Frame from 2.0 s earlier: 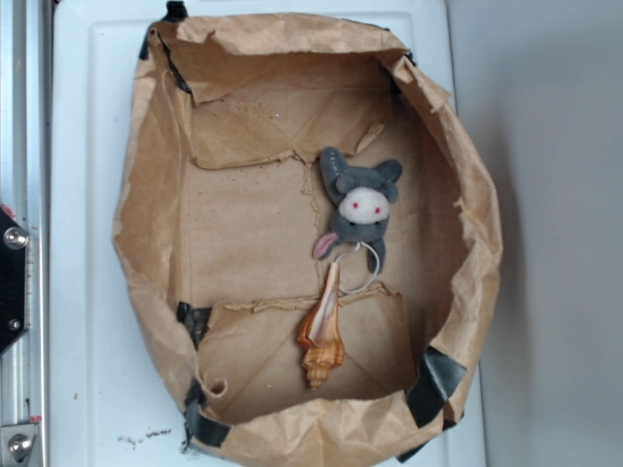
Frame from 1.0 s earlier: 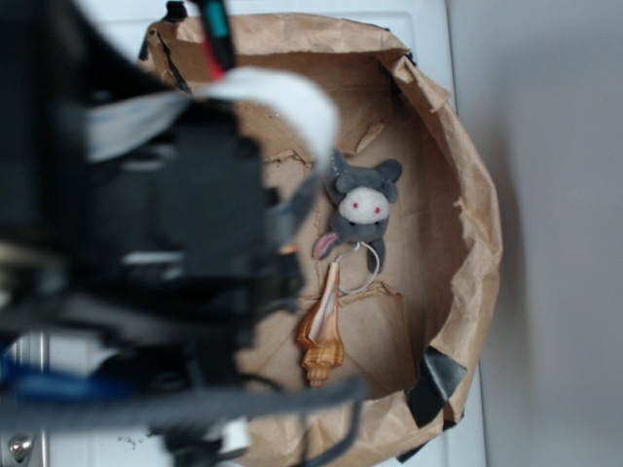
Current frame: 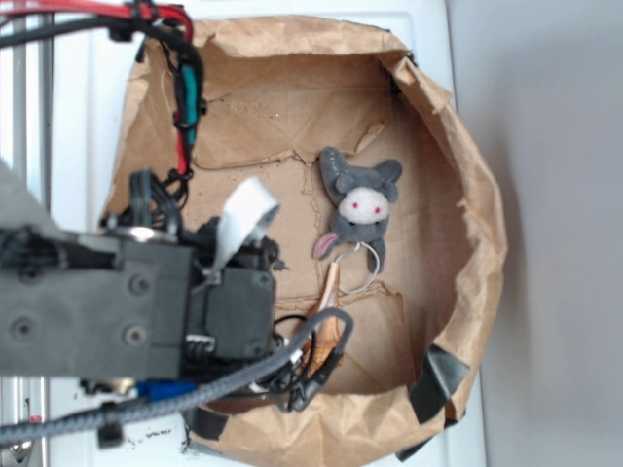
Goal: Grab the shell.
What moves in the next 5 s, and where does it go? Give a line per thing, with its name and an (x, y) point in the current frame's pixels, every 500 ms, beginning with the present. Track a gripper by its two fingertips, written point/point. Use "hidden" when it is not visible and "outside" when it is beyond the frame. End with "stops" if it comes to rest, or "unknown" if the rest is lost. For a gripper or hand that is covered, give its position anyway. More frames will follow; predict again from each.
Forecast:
orange spiral seashell: (322, 334) hidden hidden hidden (322, 334) (322, 334) (322, 334) (322, 334) (322, 334) (322, 325) (322, 317)
black robot gripper: (243, 277)/(219, 345) (309, 277)/(285, 343) (375, 277)/(350, 341) (404, 258)/(380, 326) (377, 258)/(353, 326) (339, 259)/(315, 327) (289, 263)/(265, 331) (275, 271)/(251, 338) (302, 287)/(277, 350) (312, 300)/(281, 356) (323, 313)/(284, 362)

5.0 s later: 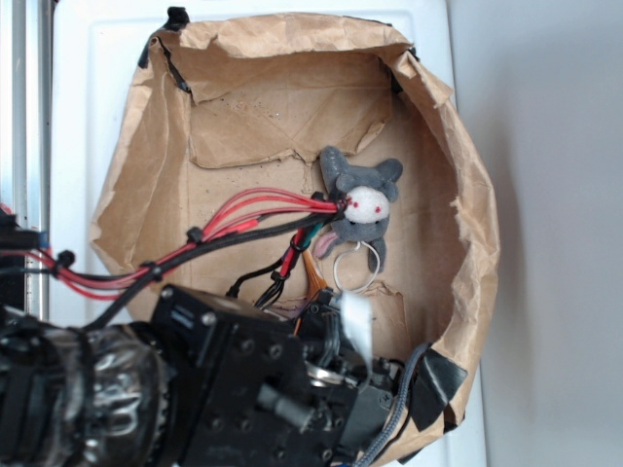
orange spiral seashell: (322, 317) (322, 307) (328, 297) (327, 288) (327, 286) (327, 286) hidden hidden hidden hidden hidden
black robot gripper: (323, 313)/(284, 362) (322, 325)/(287, 354) (329, 329)/(297, 345) (391, 221)/(370, 264) (414, 195)/(394, 248) (373, 203)/(350, 267) (356, 214)/(332, 280) (345, 226)/(321, 292) (344, 240)/(317, 304) (346, 255)/(315, 316) (348, 270)/(313, 328)

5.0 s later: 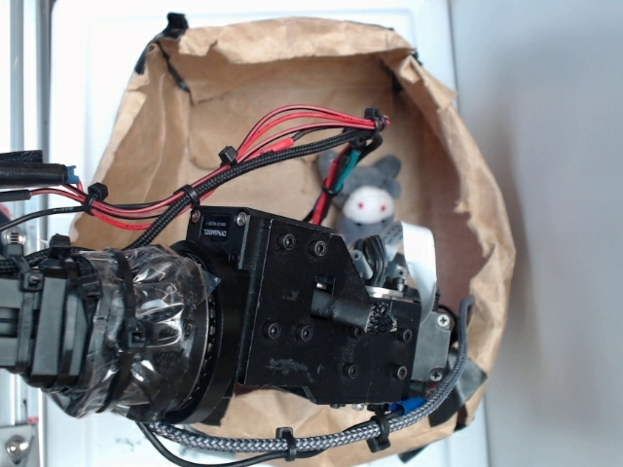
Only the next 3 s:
black robot gripper: (348, 270)/(313, 328) (342, 272)/(308, 325) (337, 274)/(302, 322) (334, 275)/(299, 318) (337, 275)/(306, 310) (340, 261)/(310, 296) (343, 238)/(311, 277)

